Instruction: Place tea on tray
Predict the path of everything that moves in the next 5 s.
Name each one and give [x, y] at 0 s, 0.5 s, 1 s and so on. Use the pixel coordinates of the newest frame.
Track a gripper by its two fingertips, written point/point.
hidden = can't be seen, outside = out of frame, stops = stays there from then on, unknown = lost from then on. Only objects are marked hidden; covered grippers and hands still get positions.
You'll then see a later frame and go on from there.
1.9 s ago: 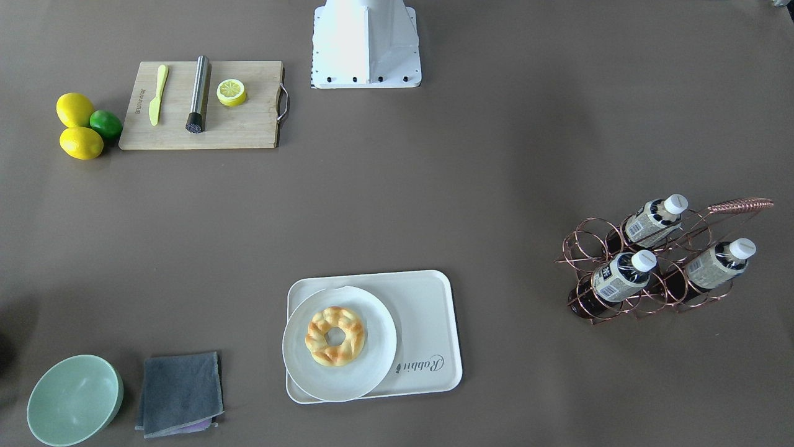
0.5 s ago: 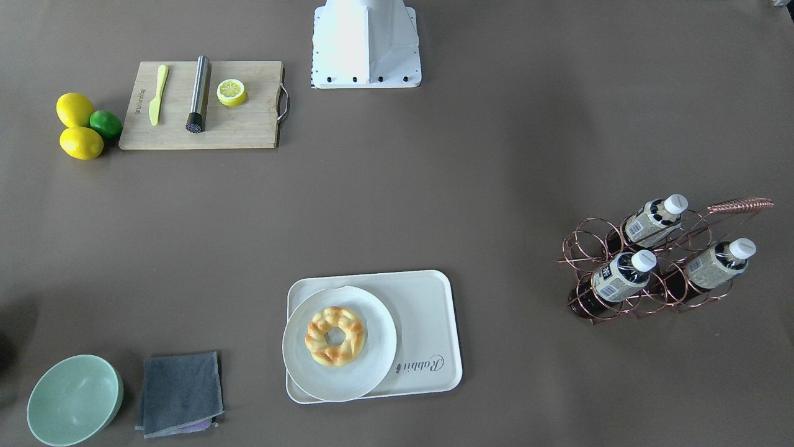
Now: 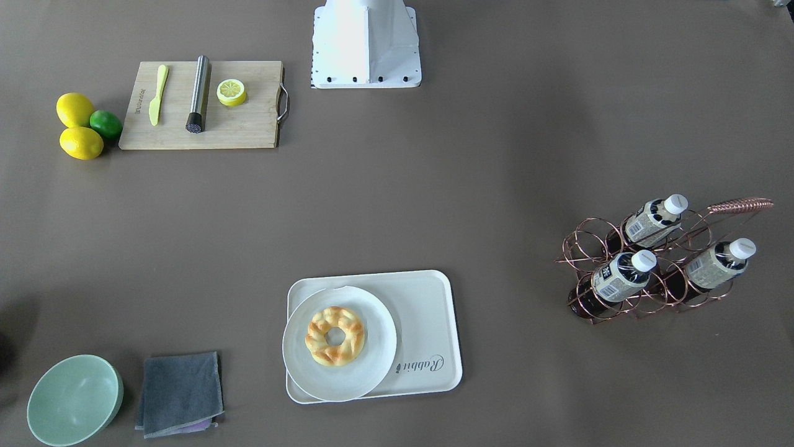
robot's left gripper: outside outside outside outside outside outside outside/[749, 142] [733, 171]/[681, 169] [706, 198]/[654, 196] [702, 207]/[653, 205] [698, 208]/[655, 207]

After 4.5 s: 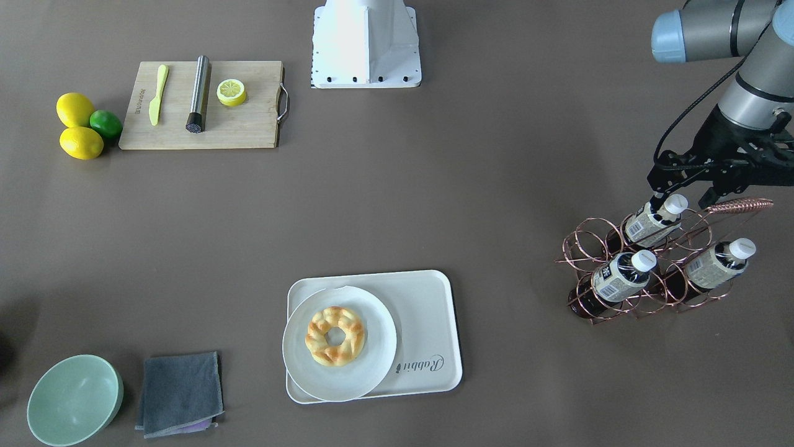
tea bottle with white cap: [645, 226] [644, 227] [642, 227] [643, 226] [634, 214] [591, 176] [549, 137] [475, 147] [396, 165] [372, 176] [369, 177]
robot's left gripper: [702, 207]/[653, 205] [696, 208]/[654, 207] [673, 209]/[654, 208] [674, 207]/[656, 206] [715, 178]/[696, 177] [725, 115]/[703, 114] [615, 96]/[592, 96] [471, 115]/[449, 116] [392, 147]/[372, 147] [380, 155]/[362, 155] [380, 154]/[362, 155]

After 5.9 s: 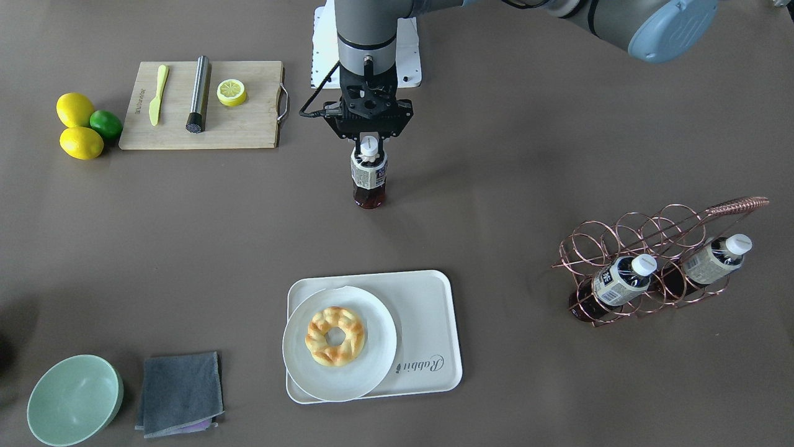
robot's left gripper: [381, 152]/[360, 152] [403, 141]/[356, 142] [511, 150]/[456, 146] [650, 158]/[591, 151] [714, 163]/[652, 156] [732, 162]/[670, 155] [733, 159]/[670, 152] [734, 159]/[671, 152] [733, 160]/[671, 153] [733, 160]/[671, 153] [742, 159]/[678, 152]
robot's right gripper: outside outside outside [150, 104]/[97, 116] [302, 112]/[251, 119] [372, 118]/[319, 120] [387, 130]/[337, 129] [383, 140]/[336, 138] [380, 145]/[336, 145] [370, 147]/[350, 147] [374, 148]/[356, 149]

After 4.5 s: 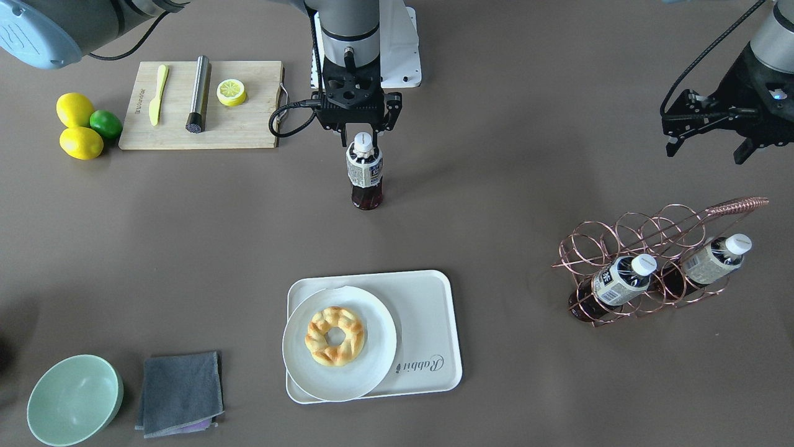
tea bottle with white cap: [365, 173] [367, 176] [387, 225] [408, 278] [423, 317] stops
robot's left gripper: [733, 160]/[671, 153] [745, 158]/[682, 151] outside/[748, 135] outside/[783, 132] outside/[793, 127] outside outside outside outside outside outside
robot's right gripper: [370, 147]/[351, 147] [376, 150]/[357, 150] [407, 182]/[387, 183] [440, 250]/[418, 250] [443, 294]/[422, 293] [454, 296]/[416, 293] [437, 280]/[376, 276] [290, 242]/[225, 244] [94, 225]/[27, 231] outside outside

